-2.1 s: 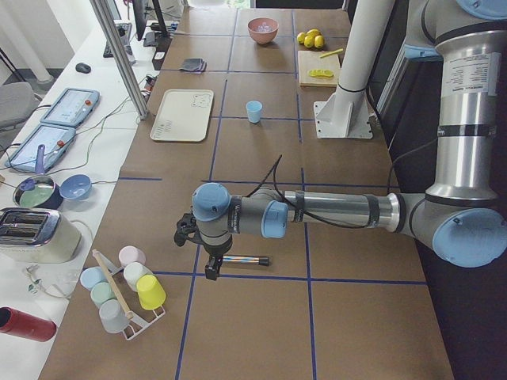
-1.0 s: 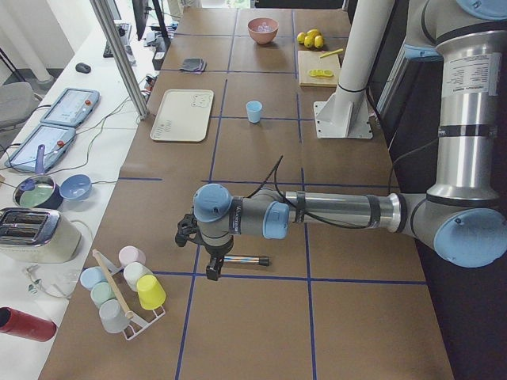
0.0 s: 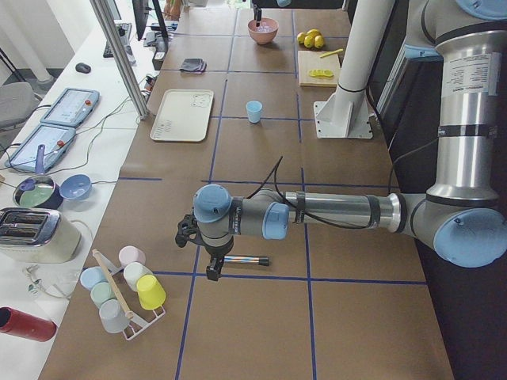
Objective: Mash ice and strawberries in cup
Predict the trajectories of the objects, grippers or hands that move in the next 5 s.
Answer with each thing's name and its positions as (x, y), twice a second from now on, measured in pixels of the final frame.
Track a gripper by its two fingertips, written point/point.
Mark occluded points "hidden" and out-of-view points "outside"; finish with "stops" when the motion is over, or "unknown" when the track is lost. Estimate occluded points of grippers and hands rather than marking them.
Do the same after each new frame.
robot's right gripper: (258, 27)/(256, 20) (259, 29)/(257, 23) (260, 31)/(259, 25) (260, 30)/(259, 28) (251, 24)/(251, 23) (240, 20)/(239, 19) (241, 49)/(240, 47) (248, 88)/(248, 85) (254, 103)/(254, 100) (255, 106)/(254, 97) (248, 90)/(248, 78)

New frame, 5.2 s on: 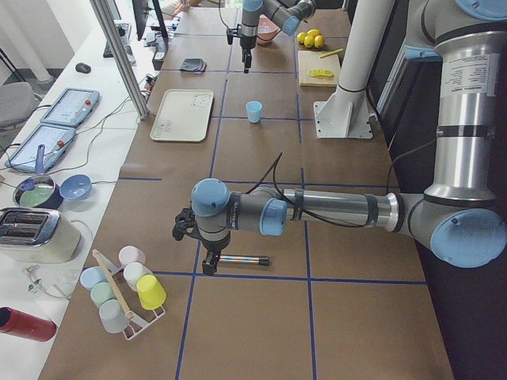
robot's right gripper: (246, 73)/(244, 63) (248, 38)/(243, 30) (260, 24)/(254, 18) (266, 25)/(262, 18) (267, 25)/(264, 19) (268, 28)/(265, 22) (269, 31)/(266, 25) (267, 31)/(266, 28) (263, 27)/(262, 25) (250, 16)/(249, 14) (238, 22)/(237, 20)

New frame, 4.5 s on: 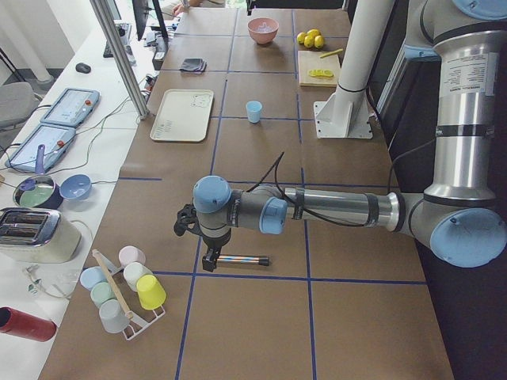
robot's right gripper: (250, 16)/(249, 14) (238, 22)/(237, 20) (240, 58)/(240, 56) (248, 90)/(248, 87) (251, 101)/(252, 98) (253, 105)/(254, 94) (246, 94)/(247, 84) (232, 59)/(232, 50) (237, 30)/(233, 22) (252, 17)/(247, 11) (260, 20)/(255, 14)

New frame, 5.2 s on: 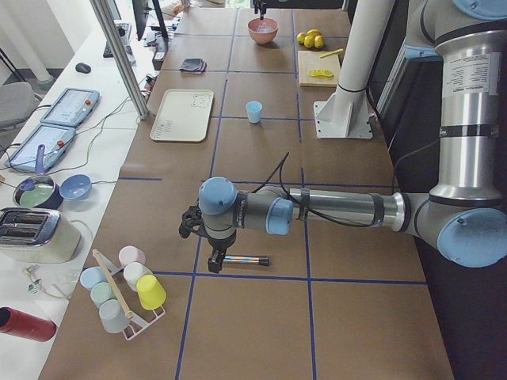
robot's right gripper: (262, 20)/(256, 14) (265, 25)/(260, 19) (266, 28)/(262, 22) (265, 27)/(263, 25) (262, 26)/(261, 24) (248, 23)/(247, 22) (236, 34)/(237, 33) (236, 65)/(237, 63) (245, 98)/(246, 95) (251, 108)/(252, 105) (252, 108)/(253, 104)

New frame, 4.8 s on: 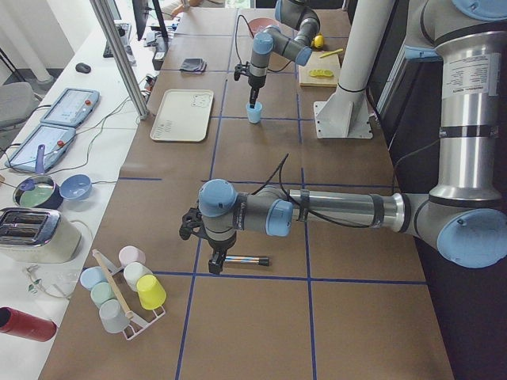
robot's left gripper: (219, 268)/(229, 242) (219, 268)/(229, 242) (217, 267)/(228, 241) (213, 263)/(224, 237) (206, 257)/(219, 232) (201, 253)/(215, 229) (201, 242)/(215, 219) (222, 208)/(227, 187) (241, 208)/(244, 188) (250, 216)/(252, 197) (254, 218)/(256, 201)
robot's right gripper: (251, 108)/(252, 105) (252, 109)/(254, 100) (246, 101)/(248, 89) (231, 62)/(231, 52) (233, 23)/(231, 14) (254, 3)/outside outside stops

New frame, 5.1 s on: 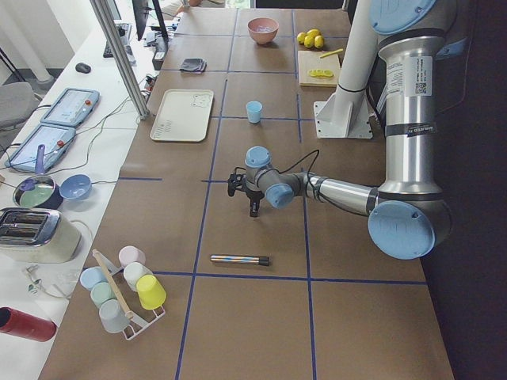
red strawberry: (254, 209) (255, 201) (255, 177) (256, 142) (257, 109) (255, 100) (254, 99) (254, 106) hidden hidden hidden
robot's left gripper: (254, 218)/(256, 201) (255, 209)/(256, 203) (258, 180)/(259, 174) (257, 140)/(258, 134) (257, 111)/(257, 106) (254, 98)/(254, 94) (254, 97)/(254, 91) (255, 99)/(253, 86) (252, 112)/(252, 99) (233, 153)/(239, 138) (226, 205)/(234, 186)

